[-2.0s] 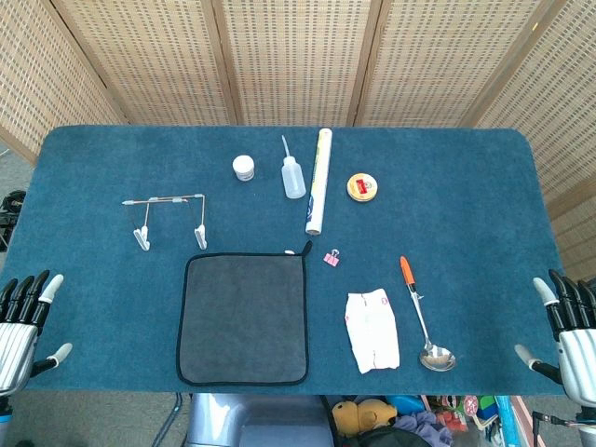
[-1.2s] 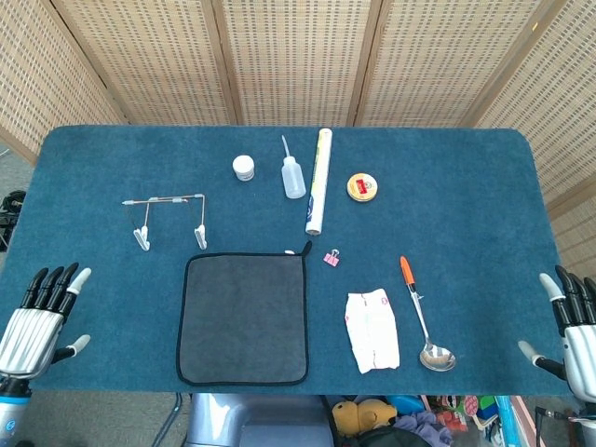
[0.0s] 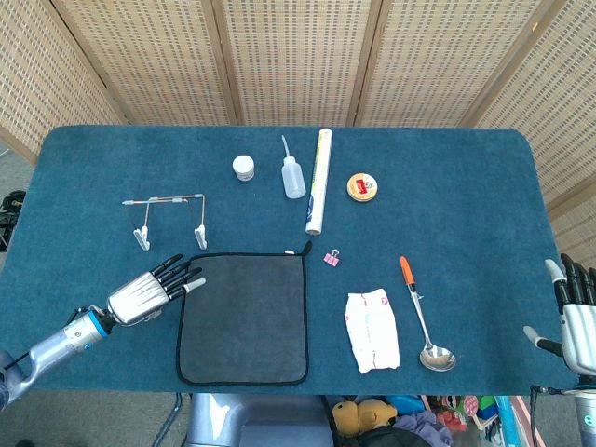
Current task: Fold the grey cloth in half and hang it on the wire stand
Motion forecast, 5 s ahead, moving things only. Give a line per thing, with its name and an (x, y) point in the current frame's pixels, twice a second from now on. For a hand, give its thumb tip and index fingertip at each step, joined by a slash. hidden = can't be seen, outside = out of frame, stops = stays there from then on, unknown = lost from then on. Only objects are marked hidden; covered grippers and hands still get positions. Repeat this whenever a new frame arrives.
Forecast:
grey cloth with blue underside: (243, 318) (243, 318) (243, 318) (243, 318) (244, 318) (244, 318) (244, 318) (250, 318) (261, 318) (269, 317) (274, 317)
left hand: (160, 312)/(204, 281) (171, 316)/(215, 287) (182, 316)/(225, 291) (190, 314)/(229, 296) (195, 311)/(229, 299) (198, 310)/(217, 305) (201, 310)/(212, 308) (218, 309)/(229, 307) (243, 308)/(254, 307) (268, 307)/(278, 306) (290, 305)/(299, 305)

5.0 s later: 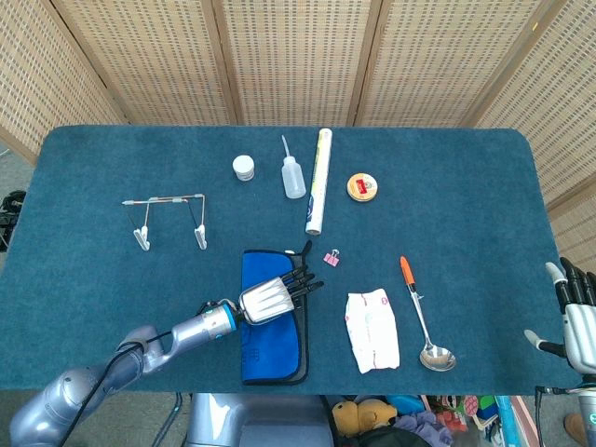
left hand: (290, 305)/(299, 305) (298, 304)/(307, 302) (298, 306)/(335, 291) (278, 304)/(328, 279) (255, 256)/(292, 217) (244, 254)/(269, 214) (251, 265)/(270, 229) (254, 269)/(269, 236) (254, 271)/(267, 242) (254, 274)/(265, 246) (254, 275)/(262, 255)

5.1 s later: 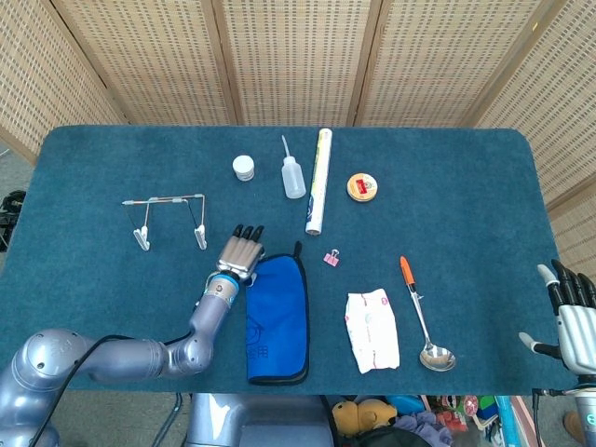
grey cloth with blue underside: (277, 318) (277, 319) (277, 316) (276, 282) (263, 227) (234, 186) (196, 179) (167, 187) (149, 199) (147, 216) (148, 222)
left hand: (254, 276)/(262, 257) (254, 276)/(260, 262) (258, 269)/(264, 254) (257, 244)/(261, 225) (239, 206)/(243, 184) (208, 177)/(210, 155) (163, 169)/(165, 145) (128, 178)/(130, 155) (105, 197)/(109, 175) (99, 230)/(103, 210) (102, 251)/(106, 232)
right hand: (520, 333)/(539, 265) (519, 333)/(538, 265) (519, 333)/(538, 265) (519, 333)/(538, 265) (519, 332)/(537, 264) (518, 332)/(537, 264) (517, 334)/(535, 266) (515, 336)/(532, 268) (513, 338)/(530, 270) (511, 342)/(527, 272) (510, 347)/(525, 277)

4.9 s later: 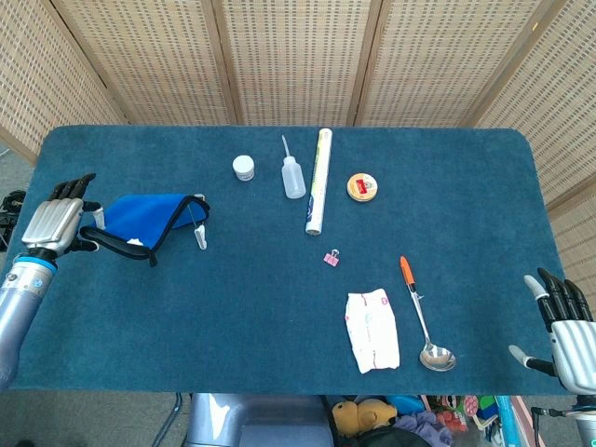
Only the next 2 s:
grey cloth with blue underside: (146, 221) (154, 225) (160, 221) stops
left hand: (98, 247)/(101, 228) (119, 263)/(123, 241) (121, 264)/(122, 222) (88, 269)/(78, 198) (72, 319)/(55, 248)

